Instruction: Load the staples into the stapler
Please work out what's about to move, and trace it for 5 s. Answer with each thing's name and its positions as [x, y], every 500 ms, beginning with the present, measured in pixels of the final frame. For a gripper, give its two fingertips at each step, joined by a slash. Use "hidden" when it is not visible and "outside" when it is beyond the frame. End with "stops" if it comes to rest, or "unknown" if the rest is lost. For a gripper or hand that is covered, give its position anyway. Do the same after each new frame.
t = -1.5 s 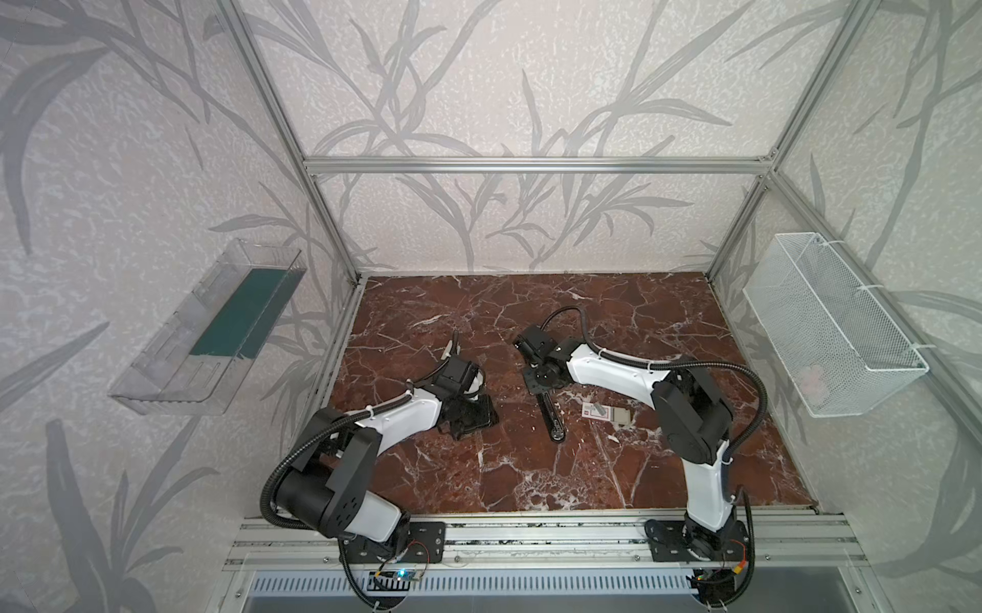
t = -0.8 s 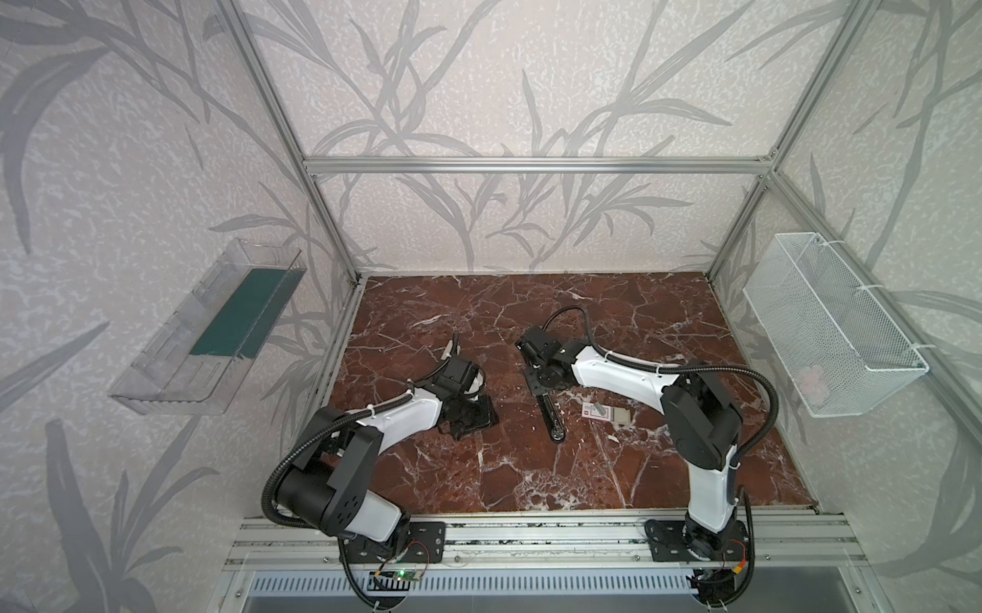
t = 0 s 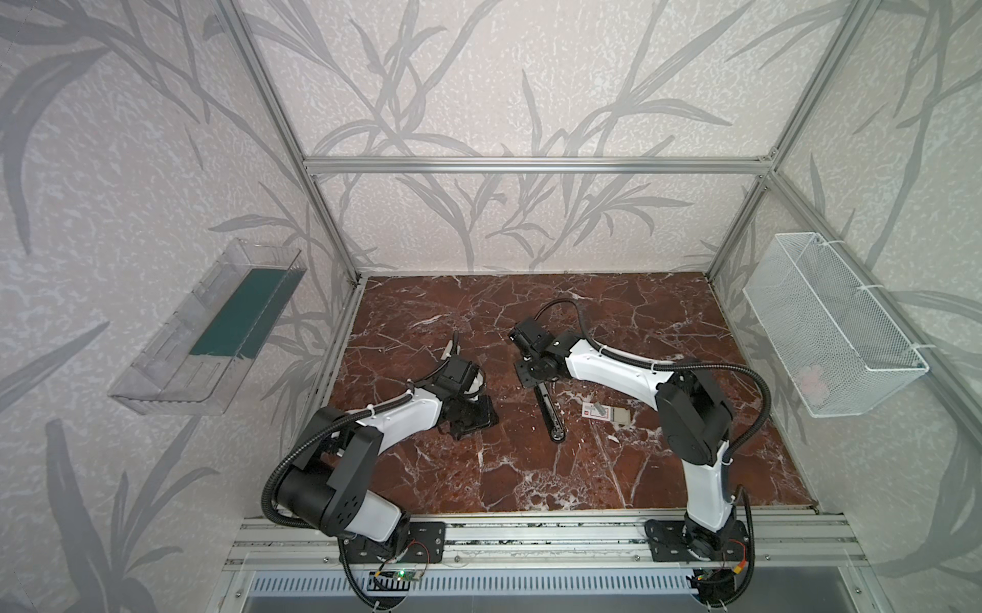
black stapler: [543, 394] [544, 394] [546, 394] [546, 394] [546, 394] [546, 394] [546, 394] [542, 392] [529, 397] [522, 402] [521, 402]
left gripper: [494, 425]/[489, 414] [494, 425]/[489, 414] [494, 425]/[489, 414] [494, 424]/[490, 413] [496, 423]/[491, 412] [496, 406]/[492, 395] [497, 386]/[493, 375] [486, 371]/[480, 357] [474, 371]/[469, 356] [482, 368]/[476, 354] [484, 369]/[477, 356]
right gripper: [525, 382]/[532, 379] [530, 388]/[537, 386] [534, 395]/[541, 393] [539, 400]/[545, 399] [544, 404]/[550, 403] [539, 391]/[546, 388] [531, 374]/[540, 369] [529, 379]/[539, 372] [520, 391]/[528, 385] [516, 400]/[523, 392] [515, 400]/[522, 392]

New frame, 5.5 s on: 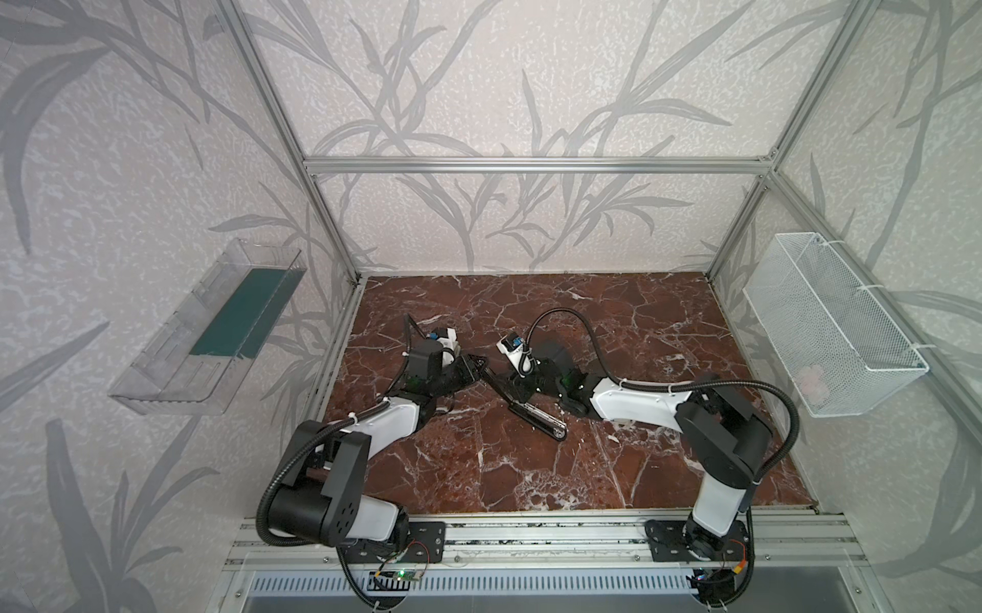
black stapler: [520, 403] [523, 423] [522, 444] [520, 438] [519, 433] [519, 432] [519, 431] [518, 430] [517, 426] [517, 418] [523, 408]
left gripper: [486, 371]/[480, 359] [502, 391]/[494, 379] [511, 425]/[500, 414] [515, 418]/[502, 409] [517, 414]/[503, 406] [516, 413]/[502, 406] [516, 412]/[502, 406] [516, 411]/[502, 405] [516, 408]/[502, 402] [516, 402]/[503, 395] [501, 413]/[496, 400]
right gripper: [514, 397]/[522, 389] [554, 415]/[551, 402] [566, 434]/[563, 421] [565, 441]/[563, 429] [561, 447]/[560, 434] [549, 451]/[553, 438] [540, 453]/[547, 441] [538, 451]/[546, 439] [536, 447]/[543, 434] [535, 438]/[543, 426] [541, 430]/[547, 417]

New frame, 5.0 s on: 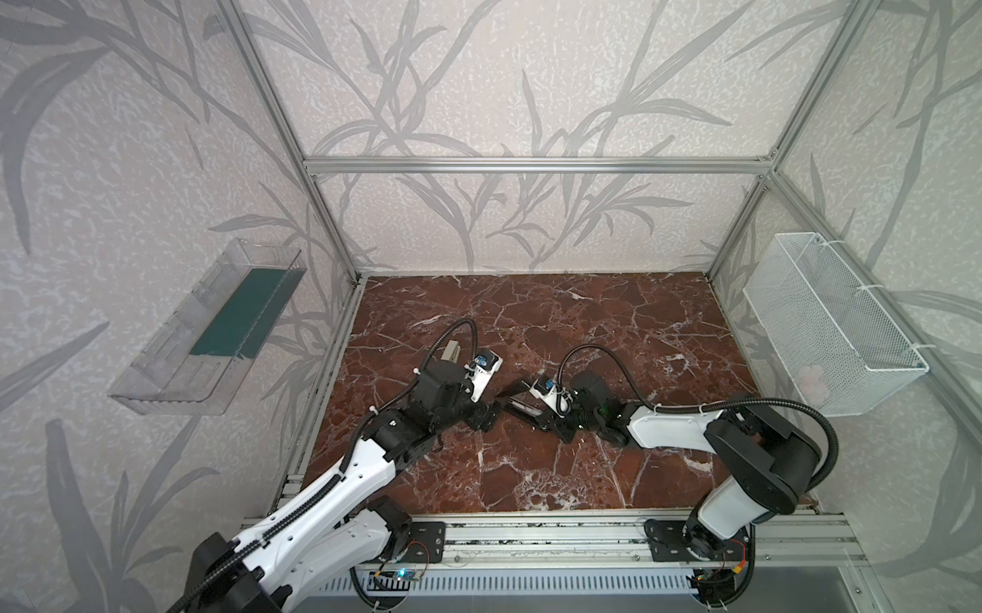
black stapler: [523, 408] [523, 413] [523, 415] [523, 416] [519, 419] [513, 428] [514, 439] [519, 443] [529, 427] [521, 384] [520, 380]
left gripper: [500, 414]/[496, 400] [507, 418]/[502, 405] [512, 413]/[507, 399] [514, 409]/[509, 396] [515, 412]/[509, 399] [515, 430]/[510, 415] [518, 447]/[515, 431] [528, 451]/[523, 436] [541, 433]/[533, 419] [534, 385]/[525, 371] [528, 373]/[519, 361]
right gripper: [542, 429]/[548, 417] [543, 433]/[549, 420] [543, 434]/[549, 422] [543, 435]/[549, 423] [545, 431]/[550, 418] [555, 417]/[556, 404] [573, 405]/[570, 393] [581, 410]/[578, 397] [589, 414]/[585, 400] [595, 408]/[590, 393] [600, 385]/[598, 366]

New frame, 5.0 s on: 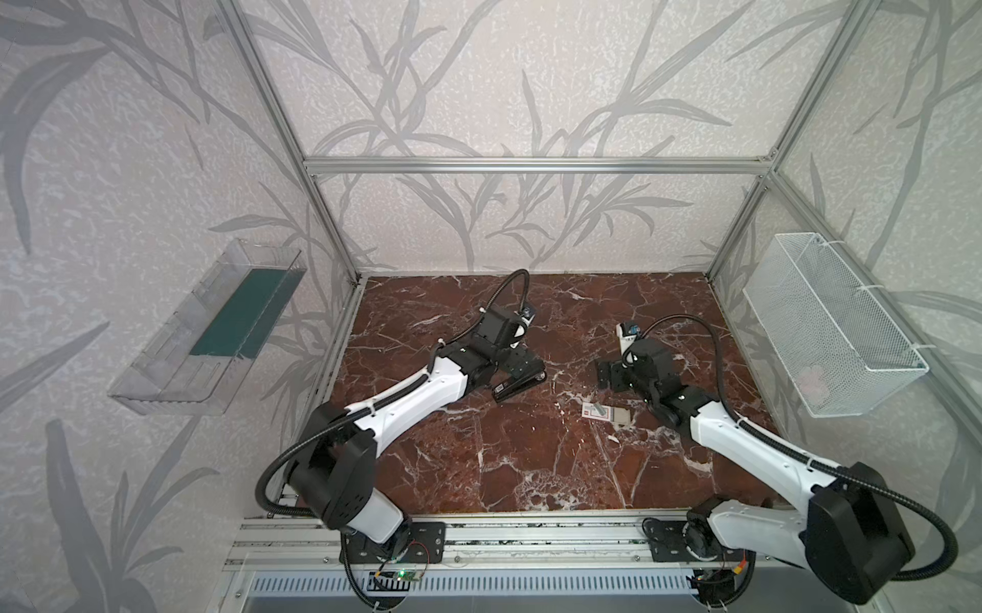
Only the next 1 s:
left gripper: [528, 372]/[519, 360] [447, 366]/[430, 362] [443, 371]/[427, 367]
right gripper: [600, 383]/[598, 365] [630, 372]/[633, 356] [634, 381]/[636, 366]

